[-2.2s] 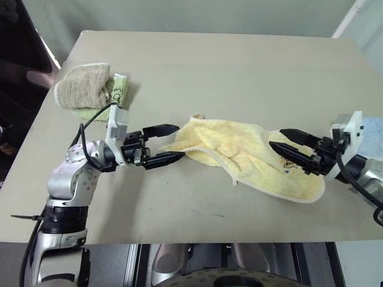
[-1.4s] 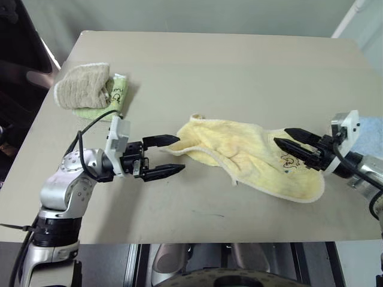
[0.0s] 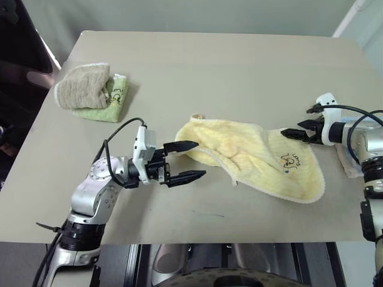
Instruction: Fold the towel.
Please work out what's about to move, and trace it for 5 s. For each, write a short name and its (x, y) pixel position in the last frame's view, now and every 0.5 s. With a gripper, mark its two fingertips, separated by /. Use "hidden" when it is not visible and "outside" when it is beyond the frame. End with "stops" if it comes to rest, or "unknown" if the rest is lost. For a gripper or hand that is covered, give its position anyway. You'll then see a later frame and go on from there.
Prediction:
yellow towel: (251, 155) (250, 155) (249, 155) (249, 154) (253, 147) (265, 110) (275, 81) (276, 76) (278, 78) (280, 80) (282, 81)
left gripper: (199, 144)/(206, 172) (196, 143)/(204, 170) (195, 141)/(203, 169) (191, 138)/(200, 165) (174, 126)/(184, 151) (173, 127)/(181, 151) (178, 113)/(188, 135) (197, 94)/(207, 116) (208, 98)/(216, 122) (217, 108)/(223, 134) (226, 112)/(227, 139)
right gripper: (297, 124)/(280, 132) (294, 129)/(282, 136) (288, 132)/(282, 136) (285, 130)/(283, 132) (288, 109)/(287, 111) (318, 41)/(316, 43) outside outside outside outside (357, 0)/(355, 1)

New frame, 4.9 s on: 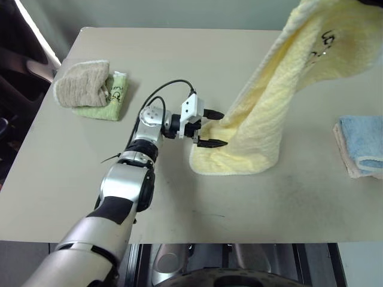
yellow towel: (282, 81) (283, 80) (283, 78) (281, 76) (283, 78) (284, 80) (277, 83) (273, 84) (276, 82) (281, 84) (285, 85)
left gripper: (224, 115)/(228, 143) (229, 107)/(230, 135) (232, 100)/(234, 129) (241, 98)/(241, 127) (246, 95)/(246, 125) (250, 92)/(251, 124) (250, 95)/(248, 126) (245, 96)/(244, 121) (235, 116)/(236, 118) (228, 103)/(229, 116) (221, 91)/(222, 113)

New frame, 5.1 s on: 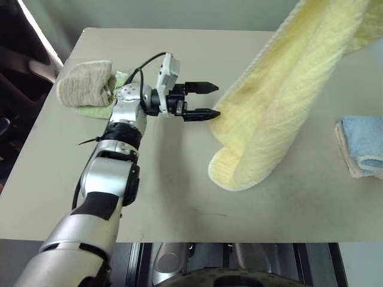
yellow towel: (285, 85) (285, 88) (284, 88) (286, 89) (288, 90) (290, 91) (294, 86) (280, 71) (245, 109) (223, 139) (221, 149)
left gripper: (219, 88)/(221, 113) (214, 107)/(215, 130) (219, 116)/(220, 142) (219, 120)/(219, 144) (220, 126)/(220, 140) (218, 125)/(219, 128) (201, 89)/(202, 92) (168, 51)/(168, 54) (154, 87)/(154, 90) (146, 114)/(146, 117) (146, 122)/(146, 125)
right gripper: outside outside outside outside outside outside outside outside outside (304, 155)/(302, 161) (299, 166)/(297, 172)

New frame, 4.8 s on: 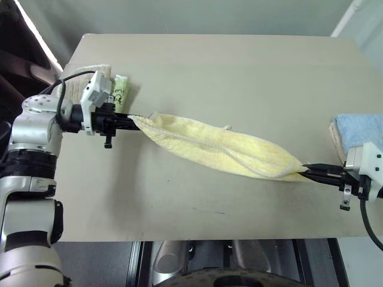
yellow towel: (221, 149) (221, 149) (223, 158) (223, 157) (227, 146) (235, 122) (242, 98) (238, 99) (223, 142) (222, 162) (222, 170)
left gripper: (147, 122)/(147, 125) (146, 122)/(146, 125) (162, 145)/(162, 148) (157, 144)/(157, 147) (156, 136)/(156, 139) (156, 117)/(157, 120) (157, 98)/(158, 100) (151, 105)/(152, 107) (142, 151)/(142, 153) (137, 190)/(137, 192) (138, 196)/(138, 199)
right gripper: (299, 166)/(297, 172) (299, 166)/(297, 172) (278, 184)/(276, 190) (287, 171)/(285, 176) (297, 147)/(294, 152) (308, 111)/(305, 116) (319, 75)/(316, 79) (320, 78)/(317, 81) (305, 139)/(303, 142) (313, 157)/(310, 160) (318, 165)/(315, 169)

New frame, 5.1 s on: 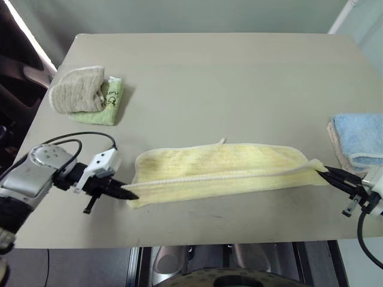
yellow towel: (223, 171) (227, 166) (230, 165) (232, 165) (235, 165) stops
left gripper: (139, 196)/(139, 199) (150, 162)/(150, 164) (162, 147)/(162, 154) (177, 130)/(178, 144) (192, 112)/(193, 135) (204, 144)/(205, 168) (205, 152)/(206, 176) (203, 150)/(206, 174) (203, 149)/(206, 173) (199, 144)/(201, 168) (194, 139)/(198, 162)
right gripper: (319, 166)/(315, 170) (318, 156)/(315, 160) (315, 153)/(311, 156) (317, 151)/(311, 152) (318, 149)/(311, 149) (304, 168)/(305, 178) (311, 164)/(312, 181) (326, 152)/(325, 173) (326, 149)/(326, 172) (323, 151)/(325, 166) (317, 158)/(319, 162)

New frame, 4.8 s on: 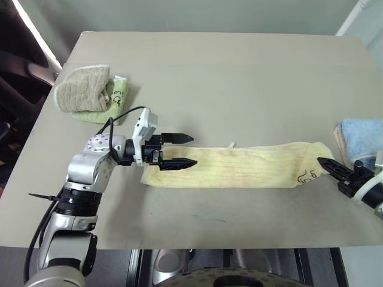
yellow towel: (237, 166) (237, 166) (230, 163) (227, 164) (223, 164) (214, 164) (210, 165) (211, 165) stops
left gripper: (194, 139)/(197, 162) (195, 139)/(199, 161) (200, 127)/(206, 152) (199, 128)/(204, 153) (198, 129)/(203, 154) (197, 129)/(202, 154) (206, 132)/(211, 154) (230, 139)/(233, 152) (254, 146)/(255, 151) (264, 162)/(264, 164) (251, 174)/(251, 176)
right gripper: (317, 158)/(320, 162) (317, 158)/(319, 161) (293, 148)/(297, 148) (288, 151)/(292, 150) (273, 155)/(277, 154) (240, 163)/(244, 161) (230, 163)/(233, 162) (241, 154)/(243, 154) (251, 144)/(252, 146) (251, 146)/(251, 149) (248, 155)/(249, 157)

